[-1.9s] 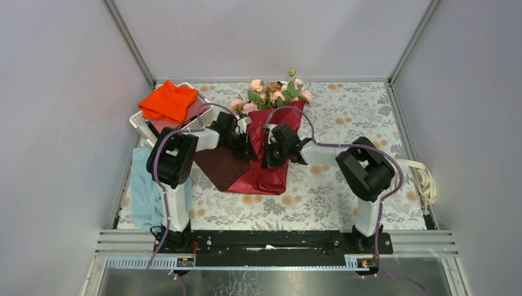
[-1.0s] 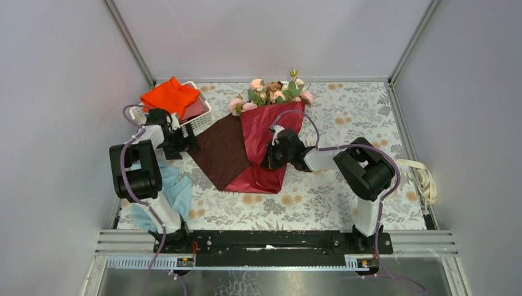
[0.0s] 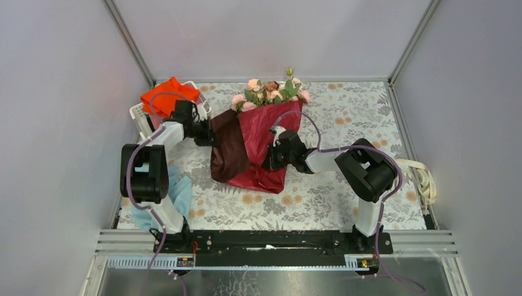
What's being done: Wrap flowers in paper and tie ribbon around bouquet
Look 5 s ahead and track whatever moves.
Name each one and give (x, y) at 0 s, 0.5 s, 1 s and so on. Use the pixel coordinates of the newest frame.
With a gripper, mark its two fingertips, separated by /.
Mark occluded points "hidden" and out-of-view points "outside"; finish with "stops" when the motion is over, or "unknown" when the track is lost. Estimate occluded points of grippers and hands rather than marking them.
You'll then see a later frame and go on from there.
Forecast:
dark red wrapping paper: (256, 148) (271, 149) stops
robot's left gripper: (220, 143)/(220, 143) (267, 136)/(267, 136) (274, 145)/(274, 145) (269, 146)/(269, 146) (266, 147)/(266, 147) (265, 147)/(265, 147) (265, 141)/(265, 141) (262, 142)/(262, 142) (269, 134)/(269, 134) (268, 137)/(268, 137) (275, 140)/(275, 140)
robot's right gripper: (263, 166)/(263, 166) (264, 167)/(264, 167) (268, 173)/(268, 173) (280, 165)/(280, 165) (303, 152)/(303, 152) (288, 145)/(288, 145) (273, 145)/(273, 145) (258, 152)/(258, 152) (259, 152)/(259, 152) (274, 143)/(274, 143) (287, 151)/(292, 152)

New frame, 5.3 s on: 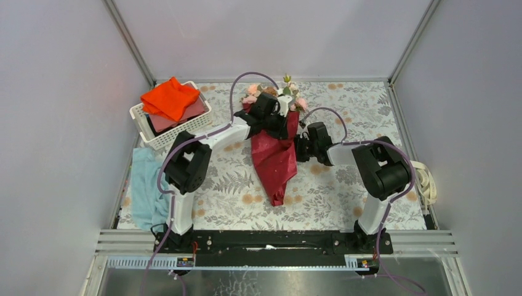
robot's left gripper: (286, 134)/(286, 134) (283, 145)/(283, 145) (283, 145)/(283, 145) (281, 139)/(285, 141) (272, 103)/(285, 113) (280, 175)/(282, 180) (283, 183)/(284, 193) (284, 181)/(284, 193) (284, 180)/(284, 194) (290, 193)/(286, 209) (290, 196)/(286, 210)
robot's right gripper: (284, 158)/(284, 158) (294, 158)/(300, 159) (289, 156)/(306, 156) (292, 182)/(292, 182) (294, 187)/(294, 187) (295, 185)/(295, 185) (308, 173)/(310, 174) (307, 148)/(320, 148) (292, 145)/(300, 144) (303, 144)/(303, 144) (320, 122)/(326, 123)

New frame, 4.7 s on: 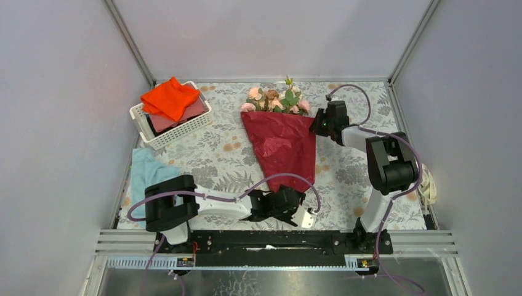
dark red wrapping paper: (282, 151) (281, 150) (279, 155) (279, 159) (279, 162) (279, 166) (281, 166) (282, 161) (282, 159) stops
bunch of pink flowers: (276, 100) (275, 99) (276, 103) (276, 105) (276, 107) (277, 110) (281, 109) (287, 106) (292, 100) stops
robot's left gripper: (290, 194)/(286, 210) (290, 198)/(286, 210) (288, 202)/(282, 220) (275, 177)/(277, 189) (281, 180)/(280, 195) (279, 177)/(277, 198) (279, 205)/(268, 227) (279, 181)/(275, 206) (274, 159)/(285, 179) (279, 162)/(293, 180) (279, 168)/(291, 187)
robot's right gripper: (310, 128)/(314, 129) (303, 126)/(308, 126) (298, 153)/(299, 154) (298, 152)/(302, 153) (294, 132)/(305, 134) (293, 140)/(293, 140) (298, 138)/(298, 138) (299, 134)/(299, 134) (302, 130)/(302, 130) stops

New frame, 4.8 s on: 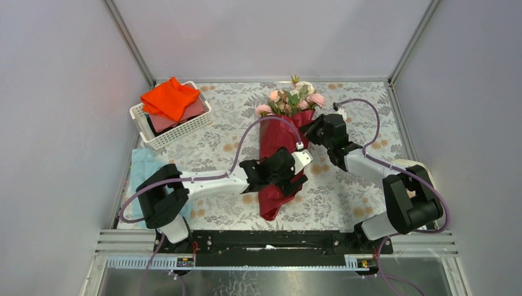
dark red wrapping paper: (282, 158) (284, 156) (285, 154) (285, 153) (286, 151) (286, 148) (288, 150) stops
bunch of pink flowers: (292, 100) (290, 100) (292, 99) (294, 98) (297, 98) (300, 98) stops
robot's left gripper: (280, 166)/(294, 185) (281, 177)/(289, 198) (282, 193)/(280, 218) (280, 198)/(277, 220) (269, 200)/(269, 200) (271, 195)/(271, 195) (271, 198)/(271, 198) stops
robot's right gripper: (301, 128)/(301, 128) (302, 128)/(302, 128) (303, 126)/(303, 126) (303, 125)/(303, 125) (304, 124)/(304, 124) (299, 131)/(319, 137) (297, 159)/(315, 166) (365, 132)/(383, 148) (385, 156)/(398, 172) (382, 155)/(382, 155) (333, 131)/(333, 131)

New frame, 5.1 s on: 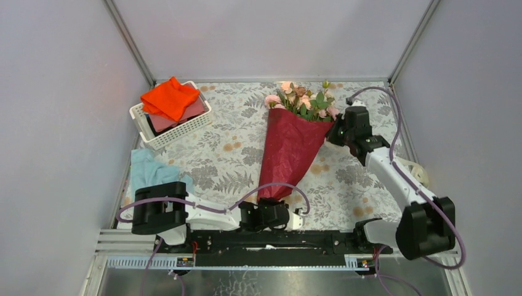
cream ribbon: (410, 174) (398, 176) (356, 175) (337, 177) (331, 181) stops
robot's left gripper: (271, 199)/(271, 199) (269, 195)/(269, 195) (268, 195)/(268, 195) (267, 192)/(267, 192) (267, 188)/(267, 188) (267, 188)/(267, 188) (268, 188)/(268, 188) (272, 182)/(272, 203) (295, 179)/(296, 193) (286, 168)/(290, 182) (287, 181)/(287, 181)
robot's right gripper: (328, 135)/(328, 135) (305, 182)/(305, 182) (339, 106)/(339, 106) (336, 154)/(336, 154) (333, 161)/(348, 165) (309, 145)/(326, 152) (297, 144)/(309, 154) (300, 151)/(300, 151) stops

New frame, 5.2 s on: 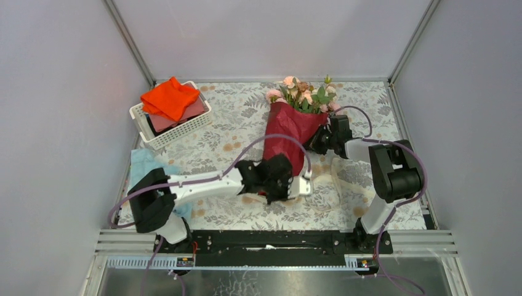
dark red wrapping paper: (288, 143) (292, 128) (291, 141) (290, 152) (291, 153) (286, 153) (263, 149) (264, 157) (274, 159) (285, 162) (283, 163)
bunch of pink flowers: (304, 96) (305, 88) (321, 97) (334, 106) (335, 106) (333, 106) (320, 105) (316, 107) (307, 105) (280, 101) (258, 103)
cream ribbon: (329, 182) (318, 190) (304, 182) (293, 176) (301, 180) (306, 183) (296, 179) (287, 176) (291, 181) (298, 182) (294, 174)
robot's left gripper: (285, 199)/(285, 199) (248, 193)/(248, 193) (227, 152)/(227, 152) (218, 129)/(218, 129) (216, 89)/(216, 89) (272, 166)/(272, 166) (278, 199)/(278, 199) (251, 130)/(251, 130) (257, 153)/(257, 153) (279, 180)/(279, 180) (230, 129)/(230, 129)
robot's right gripper: (302, 147)/(302, 147) (302, 131)/(302, 131) (305, 138)/(305, 138) (309, 161)/(309, 161) (308, 162)/(308, 162) (306, 159)/(306, 159) (277, 156)/(277, 156) (283, 163)/(283, 163) (290, 161)/(290, 161) (290, 156)/(290, 156) (292, 157)/(292, 157)

